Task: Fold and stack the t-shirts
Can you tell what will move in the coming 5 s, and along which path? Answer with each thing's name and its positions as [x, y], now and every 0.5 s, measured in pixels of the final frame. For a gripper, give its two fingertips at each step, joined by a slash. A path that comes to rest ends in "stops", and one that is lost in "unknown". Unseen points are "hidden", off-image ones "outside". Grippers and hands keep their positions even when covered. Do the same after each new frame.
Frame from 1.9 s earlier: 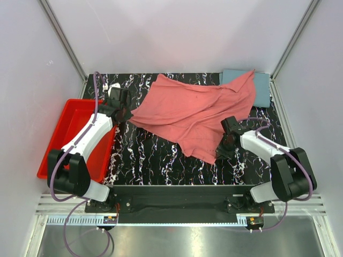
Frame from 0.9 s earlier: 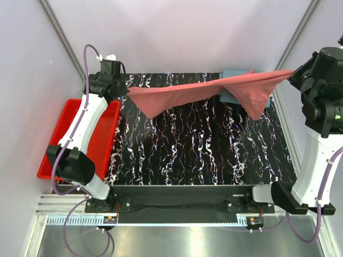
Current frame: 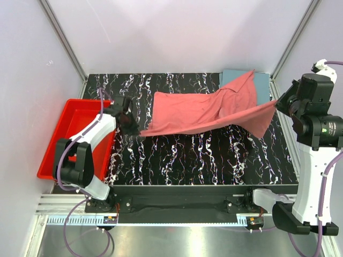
coral red t-shirt: [213, 109] [210, 115] [210, 115] [210, 115] [210, 115] [210, 114] [214, 110] [214, 90] [194, 104] [193, 91] [200, 67]
robot's left gripper: [139, 133]/[139, 133] [137, 139]/[145, 132] [158, 160]/[164, 154] [158, 161]/[162, 155] [161, 159]/[165, 151] [163, 158]/[165, 155] [158, 129]/[158, 129] [116, 77]/[116, 77] [113, 58]/[113, 58] [116, 44]/[116, 44] [112, 7]/[112, 7]
robot's right gripper: [281, 99]/[281, 99] [279, 101]/[279, 101] [274, 103]/[274, 103] [273, 105]/[273, 105] [273, 105]/[273, 105] [272, 105]/[272, 105] [278, 96]/[278, 96] [294, 61]/[294, 61] [308, 50]/[308, 50] [299, 42]/[299, 42] [304, 12]/[304, 12]

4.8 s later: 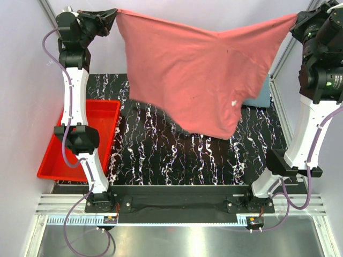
coral red t-shirt: [199, 72] [202, 58] [197, 59] [201, 56] [209, 41] [201, 84] [193, 123] [188, 129] [193, 83] [188, 59] [184, 48]
robot's left gripper: [114, 9]/[114, 9] outside outside outside outside [116, 37]/[116, 37] [134, 134]/[134, 134] [123, 147]/[123, 147] [118, 44]/[118, 44] outside [102, 10]/[102, 10]
robot's right gripper: [303, 13]/[303, 13] [325, 5]/[325, 5] outside outside outside [310, 36]/[310, 36] [244, 143]/[244, 143] [242, 151]/[242, 151] [277, 34]/[277, 34] outside outside

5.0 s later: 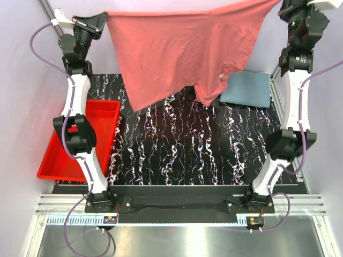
coral red t-shirt: [185, 50] [207, 38] [198, 88] [195, 60] [191, 30] [186, 89] [183, 120] [182, 122] [182, 126] [185, 122] [190, 124]
robot's left gripper: [103, 11]/[103, 11] outside outside outside outside [125, 97]/[125, 97] [129, 146]/[129, 146] [122, 162]/[122, 162] [125, 173]/[125, 173] [123, 166]/[123, 166] [105, 114]/[105, 114]
robot's right gripper: outside outside outside outside outside [254, 91]/[254, 91] [236, 163]/[236, 163] [242, 167]/[242, 167] [268, 153]/[268, 153] [273, 150]/[273, 150] [292, 108]/[292, 108]

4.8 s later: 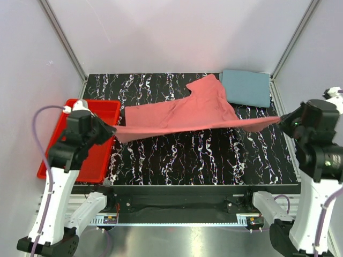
coral red t-shirt: [190, 114] [190, 144] [190, 166] [191, 144] [210, 100] [205, 99] [179, 135] [183, 146] [191, 150] [194, 151] [193, 153]
robot's left gripper: [114, 129]/[114, 129] [84, 107]/[84, 107] [21, 112]/[21, 112] [55, 55]/[55, 55] [82, 37]/[82, 37] [22, 32]/[22, 32] outside [131, 74]/[131, 74] [156, 87]/[156, 87] [163, 77]/[163, 77] [156, 87]/[156, 87]
robot's right gripper: [284, 117]/[284, 117] [326, 117]/[326, 117] outside outside outside outside outside [276, 92]/[276, 92] [272, 107]/[272, 107] [268, 98]/[268, 98] [263, 107]/[263, 107]

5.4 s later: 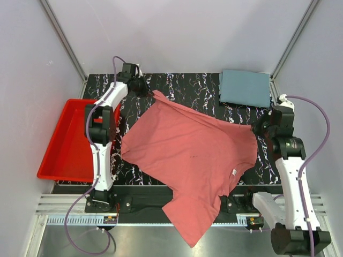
coral red t-shirt: [190, 157] [188, 162] [186, 164] [185, 164] [186, 164] [187, 164] [188, 164] [186, 158] [186, 156] [186, 156] [190, 152]
robot's left gripper: [153, 94]/[153, 94] [148, 103]/[148, 103] [145, 114]/[145, 114] [141, 116]/[142, 116] [140, 111]/[147, 108] [156, 109]/[160, 108] [157, 112]/[161, 110] [162, 103]/[164, 101] [162, 101]/[165, 99] stops
robot's right gripper: [253, 124]/[253, 124] [248, 142]/[248, 142] [239, 157]/[239, 157] [236, 167]/[236, 167] [237, 152]/[247, 160] [248, 149]/[257, 161] [248, 153]/[254, 160] [258, 133]/[258, 133] [252, 141]/[260, 151] [249, 155]/[253, 161] [256, 140]/[256, 140]

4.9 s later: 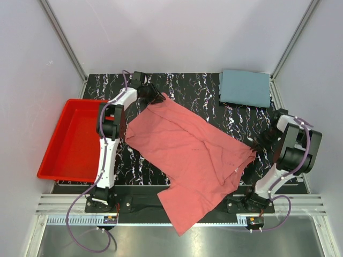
coral red t-shirt: [187, 154] [198, 147] [205, 142] stops
robot's left gripper: [162, 101]/[164, 98] [161, 97]/[164, 94] [151, 92]/[157, 88] [144, 127]/[149, 125] [140, 134]/[146, 132] [140, 134]/[146, 132] [141, 135]/[147, 133] [142, 138]/[149, 136] [140, 135]/[146, 135] [144, 135]/[144, 135] [141, 132]/[141, 132]
robot's right gripper: [252, 151]/[252, 151] [261, 121]/[266, 127] [246, 117]/[257, 125] [233, 128]/[239, 132] [229, 129]/[232, 132] [230, 131]/[230, 131] [209, 140]/[217, 145] [216, 134]/[226, 139] [217, 150]/[226, 154] [210, 163]/[218, 164] [201, 195]/[212, 192]

